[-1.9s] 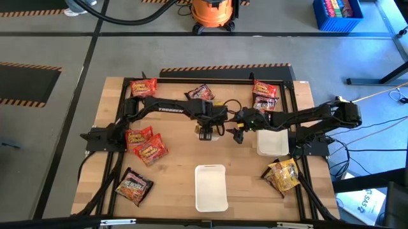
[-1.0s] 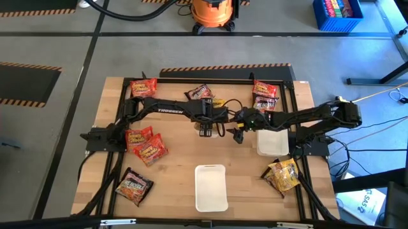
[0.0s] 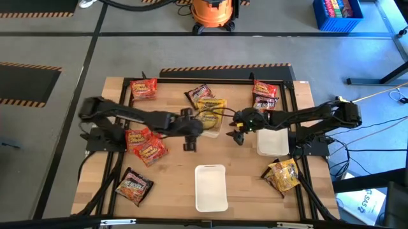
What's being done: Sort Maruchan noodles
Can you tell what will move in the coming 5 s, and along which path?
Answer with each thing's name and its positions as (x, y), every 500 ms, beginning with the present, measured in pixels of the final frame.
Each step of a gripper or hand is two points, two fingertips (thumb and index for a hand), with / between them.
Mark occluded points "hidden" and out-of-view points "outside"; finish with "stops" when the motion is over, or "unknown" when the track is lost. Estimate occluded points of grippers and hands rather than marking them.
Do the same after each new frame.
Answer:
yellow Maruchan noodle packet: (284, 174) (284, 174) (284, 174) (284, 174) (284, 174) (284, 174) (284, 177) (283, 179) (282, 179) (270, 169) (254, 155)
orange shop vacuum: (213, 11) (213, 11) (201, 13) (174, 13) (164, 12) stops
robot's left gripper: (197, 125)/(198, 134) (199, 134)/(200, 143) (198, 136)/(199, 144) (198, 137)/(199, 146) (199, 137)/(199, 146) (200, 137)/(200, 146) (200, 138)/(200, 146) (200, 139)/(200, 148) (200, 139)/(200, 148) (200, 139)/(200, 148) (200, 136)/(202, 145)
robot's right gripper: (226, 134)/(229, 126) (241, 149)/(245, 140) (272, 165)/(279, 157) (286, 159)/(294, 153) (288, 160)/(295, 153) (290, 162)/(297, 154) (289, 164)/(296, 157) (282, 173)/(288, 166) (282, 168)/(282, 168) (271, 164)/(271, 164) (252, 147)/(252, 147)

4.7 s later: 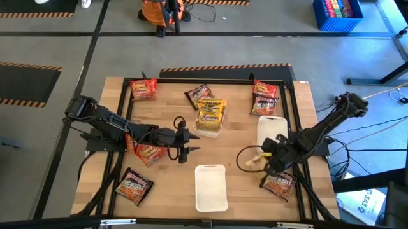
yellow Maruchan noodle packet: (263, 162) (249, 150) (235, 138) (227, 143) (224, 145) (224, 145) (224, 143) (223, 142) (223, 142) (219, 137) (213, 131)
robot's left gripper: (200, 139)/(200, 148) (202, 134)/(203, 145) (212, 133)/(214, 145) (220, 137)/(223, 149) (220, 138)/(222, 149) (220, 138)/(222, 149) (219, 138)/(221, 149) (219, 138)/(221, 149) (208, 137)/(210, 149) (196, 135)/(197, 147) (194, 134)/(195, 146)
robot's right gripper: (264, 157)/(264, 157) (245, 142)/(245, 142) (233, 136)/(233, 136) (230, 140)/(230, 140) (228, 141)/(228, 141) (229, 142)/(231, 133) (227, 147)/(228, 136) (226, 149)/(227, 142) (226, 147)/(226, 143) (223, 142)/(223, 137) (216, 135)/(217, 131)

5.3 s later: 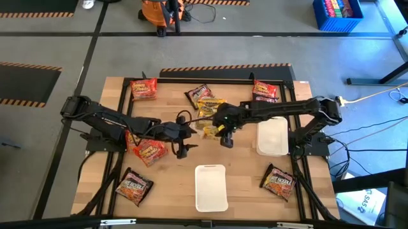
yellow Maruchan noodle packet: (212, 132) (211, 128) (209, 120) (205, 120) (206, 123) (207, 125) (208, 126) (209, 127) stops
orange shop vacuum: (163, 11) (163, 11) (163, 11) (163, 11) (163, 11) (163, 11) (160, 12) (153, 13) (149, 15) (148, 17) (145, 19)
hand on the left: outside outside outside outside outside outside (12, 69)/(9, 72) (24, 73)/(19, 76) (28, 82)/(24, 86) outside outside
hand on the right: outside outside outside outside outside outside (21, 41)/(26, 44) (27, 50)/(32, 54) (17, 54)/(22, 58) (12, 77)/(16, 80) (20, 119)/(25, 121)
robot's left gripper: (197, 133)/(198, 145) (199, 157)/(192, 169) (190, 140)/(188, 152) (186, 130)/(187, 141) (186, 130)/(188, 141) (187, 130)/(188, 141) (187, 130)/(189, 141) (189, 131)/(189, 142) (190, 129)/(192, 140) (195, 128)/(198, 138) (199, 123)/(202, 133)
robot's right gripper: (216, 137)/(216, 133) (215, 133)/(216, 129) (212, 123)/(213, 119) (207, 124)/(208, 120) (208, 127)/(209, 123) (209, 131)/(210, 127) (209, 132)/(210, 129) (215, 133)/(217, 124) (228, 138)/(229, 130) (223, 148)/(223, 143) (222, 137)/(223, 134)

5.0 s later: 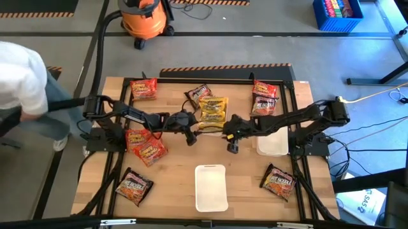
yellow Maruchan noodle packet: (212, 126) (211, 118) stops
yellow Maruchan noodle packet: (213, 117) (211, 109) stops
yellow Maruchan noodle packet: (214, 108) (210, 101) stops
yellow Maruchan noodle packet: (214, 102) (210, 95) stops
white plastic tray: (213, 117) (211, 108) stops
orange shop vacuum: (145, 19) (144, 22) (144, 24) (147, 26) stops
robot's left gripper: (199, 123)/(202, 133) (199, 114)/(203, 124) (198, 114)/(202, 123) (194, 122)/(197, 132) (195, 126)/(197, 137) stops
robot's right gripper: (222, 137)/(223, 134) (223, 127)/(224, 123) (224, 125)/(225, 121) (248, 105)/(249, 102) (264, 90)/(267, 88) (262, 98)/(270, 90) (260, 104)/(267, 96) (258, 107)/(262, 103) (261, 105)/(261, 104) (254, 102)/(254, 102) (257, 103)/(261, 97)

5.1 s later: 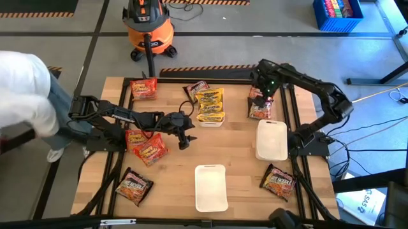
white plastic tray: (272, 140) (272, 140) (270, 144) (269, 148) stops
black spicy noodle packet: (260, 109) (258, 111) (256, 113) (254, 115) (252, 113) (249, 122) (245, 137) hidden hidden hidden hidden
hand on the right: outside (26, 110)/(31, 114) outside outside (3, 205)/(8, 209) outside outside outside outside outside outside
robot's left gripper: (195, 128)/(197, 138) (195, 128)/(197, 138) (195, 128)/(197, 138) (195, 128)/(197, 138) (195, 128)/(197, 138) (196, 129)/(198, 139) (195, 144)/(196, 155) (192, 152)/(194, 163) stops
robot's right gripper: (258, 104)/(263, 97) (255, 113)/(260, 106) (252, 116)/(255, 113) (250, 114)/(251, 113) (248, 109)/(249, 108) (245, 117)/(246, 115) (237, 139)/(237, 136) (260, 133)/(260, 130) (263, 132)/(264, 129) stops

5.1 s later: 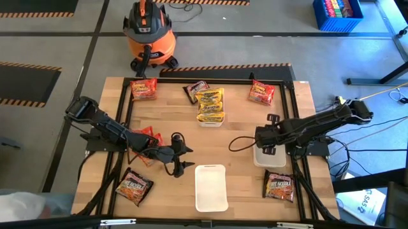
black spicy noodle packet: hidden hidden hidden hidden (270, 136) (274, 136) (278, 137) (271, 147) (267, 155) stops
black spicy noodle packet: (279, 186) (279, 186) (279, 186) (279, 186) (278, 186) (274, 187) (270, 188) (266, 188) stops
hand on the right: outside (28, 206)/(25, 214) outside outside (49, 176)/(57, 178) outside outside outside outside outside outside
robot's right gripper: (264, 135)/(264, 132) (263, 139)/(264, 132) (263, 139)/(264, 130) (263, 150)/(265, 141) (273, 184)/(276, 175) (276, 191)/(278, 185) (264, 190)/(265, 188) (259, 191)/(260, 187) (268, 190)/(269, 186) (273, 153)/(277, 149) (269, 157)/(278, 148)

